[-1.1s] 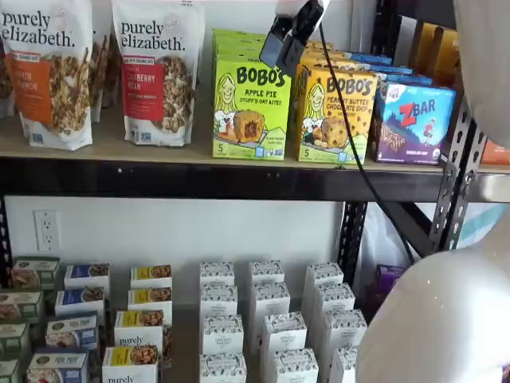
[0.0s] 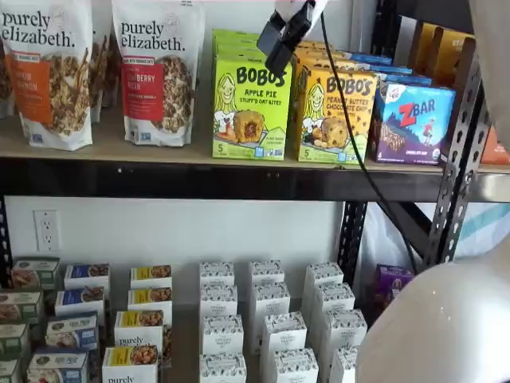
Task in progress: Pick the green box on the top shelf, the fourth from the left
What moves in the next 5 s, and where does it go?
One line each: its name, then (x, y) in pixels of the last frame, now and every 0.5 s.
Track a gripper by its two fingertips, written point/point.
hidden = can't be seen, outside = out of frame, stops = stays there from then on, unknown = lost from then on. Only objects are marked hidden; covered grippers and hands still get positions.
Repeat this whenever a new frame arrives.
robot gripper: (273, 73)/(263, 52) (265, 63)/(259, 37) (264, 63)/(258, 39) (266, 71)/(260, 45) (268, 79)/(262, 50) (270, 88)/(264, 56) (272, 94)/(266, 63) (270, 97)/(264, 67) (267, 97)/(264, 72) (266, 96)/(264, 76) (266, 95)/(264, 76)

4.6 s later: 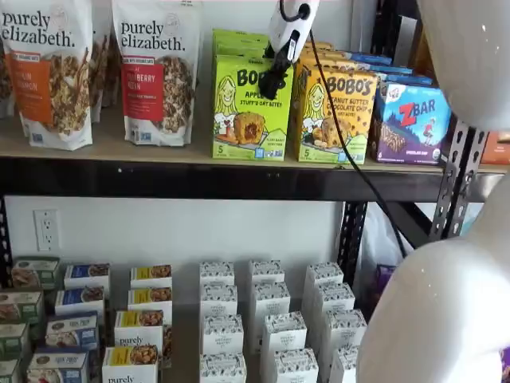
green Bobo's apple pie box: (251, 108) (252, 107) (252, 106) (253, 105) (256, 102) (260, 99) (269, 93) (280, 89) (295, 90) (308, 102) (315, 114)
robot gripper: (266, 96)/(264, 77) (266, 95)/(264, 76) (267, 95)/(265, 76) (267, 94)/(265, 75) (271, 89)/(269, 70) (275, 83)/(272, 65) (283, 77)/(280, 59) (295, 73)/(292, 55) (312, 73)/(308, 56) (325, 86)/(320, 68) (332, 98)/(328, 80)

